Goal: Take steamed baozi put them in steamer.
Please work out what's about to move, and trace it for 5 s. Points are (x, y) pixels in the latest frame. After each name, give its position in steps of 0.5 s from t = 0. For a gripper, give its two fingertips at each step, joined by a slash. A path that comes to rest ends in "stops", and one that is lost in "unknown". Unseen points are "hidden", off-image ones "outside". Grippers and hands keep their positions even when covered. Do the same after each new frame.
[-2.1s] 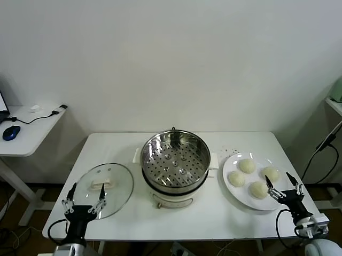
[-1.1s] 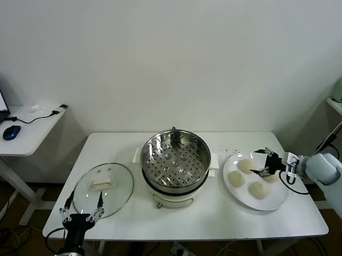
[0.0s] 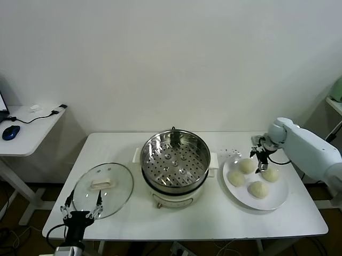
white baozi: (247, 166) (246, 166) (246, 165) (244, 159) (226, 133) (192, 127) (178, 139) (177, 145) (177, 149) stops
robot's left gripper: (72, 189)/(99, 189) (72, 191)/(98, 191) (72, 193)/(98, 193) (71, 196)/(98, 196) (74, 197)/(100, 198) (75, 196)/(101, 198) (73, 198)/(99, 199) (73, 199)/(100, 201) (73, 200)/(99, 201) (76, 200)/(102, 202) (76, 201)/(102, 202)
robot's right gripper: (251, 158)/(256, 174) (247, 160)/(252, 174) (247, 162)/(251, 173) (245, 153)/(249, 164) (215, 121)/(225, 129) (176, 127)/(189, 130) (171, 146)/(185, 146) (170, 151)/(187, 150) (171, 140)/(190, 142) (205, 124)/(217, 140) (236, 149)/(242, 167)

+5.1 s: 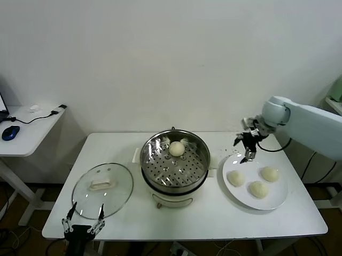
white baozi: (236, 179) (236, 179) (236, 178) (234, 178) (230, 159) (204, 129) (171, 130) (166, 144) (161, 158) (160, 162) (160, 162)
robot's right gripper: (237, 152)/(243, 170) (238, 169)/(243, 186) (236, 172)/(240, 187) (236, 173)/(239, 185) (233, 151)/(236, 163) (196, 117)/(198, 129) (166, 134)/(168, 147) (161, 155)/(164, 167) (161, 155)/(164, 173) (177, 141)/(181, 159) (227, 146)/(234, 164)

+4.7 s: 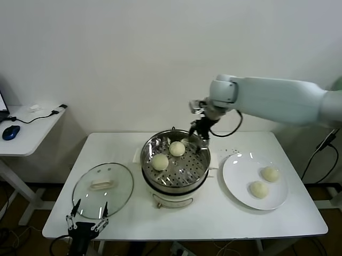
white baozi: (259, 189) (259, 189) (259, 189) (258, 189) (258, 189) (258, 187) (242, 149) (200, 137) (180, 165) (177, 179) (176, 178)
robot's left gripper: (80, 198)/(106, 200) (79, 200)/(105, 202) (79, 202)/(105, 204) (78, 204)/(104, 206) stops
robot's right gripper: (200, 138)/(206, 157) (244, 160)/(252, 179) (258, 179)/(266, 198) (257, 180)/(264, 198) (256, 184)/(261, 197) (256, 180)/(261, 192) (232, 140)/(243, 150) (189, 139)/(203, 142) (172, 170)/(186, 169) (168, 181)/(186, 180) (167, 168)/(189, 168)

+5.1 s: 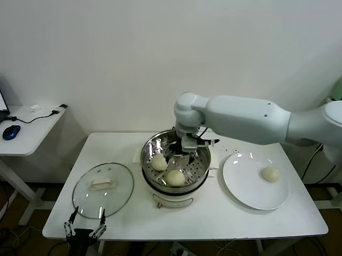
white baozi: (270, 174) (270, 174) (270, 174) (270, 174) (270, 173) (269, 171) (268, 169) (243, 144) (209, 131) (191, 146) (189, 158)
robot's left gripper: (77, 205)/(103, 207) (79, 204)/(105, 207) (78, 205)/(104, 208) (78, 205)/(104, 208) (79, 206)/(105, 209) (80, 206)/(105, 209) (80, 206)/(106, 209) (83, 203)/(109, 207) (89, 201)/(114, 204) stops
robot's right gripper: (170, 160)/(192, 162) (213, 129)/(226, 145) (257, 150)/(264, 167) (271, 161)/(277, 178) (270, 165)/(276, 182) (269, 168)/(274, 182) (269, 167)/(272, 178) (243, 136)/(245, 147) (203, 126)/(205, 137) (192, 143)/(194, 154) (190, 155)/(193, 166)

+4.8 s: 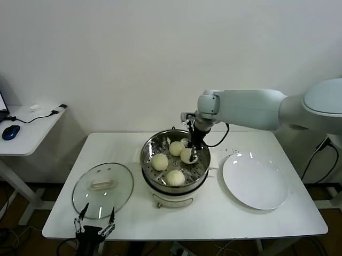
robot's left gripper: (88, 201)/(113, 205) (88, 201)/(113, 205) (88, 202)/(113, 206) (85, 201)/(110, 204) (82, 195)/(108, 200) (78, 189)/(104, 196) (86, 182)/(99, 196) (100, 176)/(105, 190) (99, 170)/(103, 183) (98, 165)/(102, 177) (97, 167)/(99, 172)
robot's right gripper: (190, 152)/(192, 163) (192, 156)/(194, 167) (192, 152)/(196, 168) (193, 137)/(196, 155) (199, 126)/(195, 145) (213, 128)/(200, 142) (249, 141)/(232, 149) (268, 165)/(249, 170) (271, 174)/(252, 178) stops

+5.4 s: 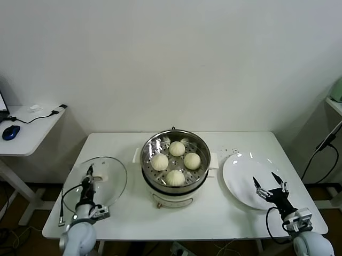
glass lid with white handle: (95, 185) (84, 171) (104, 157) (145, 154) (169, 156) (176, 158) stops
robot's left gripper: (92, 166)/(92, 167) (74, 150)/(75, 151) (97, 128)/(98, 130) (140, 129)/(141, 130) (168, 130)/(169, 132) (175, 133)/(175, 135) (173, 136)/(173, 137) (171, 137)/(171, 138) (168, 136)/(170, 146) (155, 138)/(162, 154) (108, 150)/(126, 163)
robot's right gripper: (270, 174)/(251, 178) (272, 169)/(253, 174) (268, 163)/(250, 168) (270, 159)/(251, 163) (271, 159)/(253, 163) (272, 160)/(253, 164) (272, 160)/(253, 164) (272, 160)/(253, 165) (274, 159)/(255, 164) (274, 159)/(255, 163) (270, 159)/(251, 163)

